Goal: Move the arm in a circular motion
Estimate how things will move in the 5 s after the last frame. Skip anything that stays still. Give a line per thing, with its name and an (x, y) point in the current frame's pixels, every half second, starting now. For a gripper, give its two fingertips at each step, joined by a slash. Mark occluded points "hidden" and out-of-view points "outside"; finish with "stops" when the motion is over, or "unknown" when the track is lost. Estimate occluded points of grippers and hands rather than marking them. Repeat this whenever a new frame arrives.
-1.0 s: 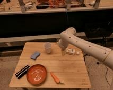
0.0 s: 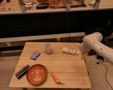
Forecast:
robot's right gripper: (81, 60)/(76, 49) (79, 69)/(73, 55) (66, 68)/(60, 55) (56, 63)/(49, 52) (58, 59)/(53, 48) (70, 56)/(65, 45) (81, 57)/(76, 46) (86, 65)/(82, 53) (79, 68)/(74, 56) (66, 69)/(59, 57) (57, 67)/(49, 56)

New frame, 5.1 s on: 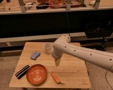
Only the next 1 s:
robot's right gripper: (56, 66)/(48, 55) (61, 61)/(54, 51) (72, 57)/(66, 47)

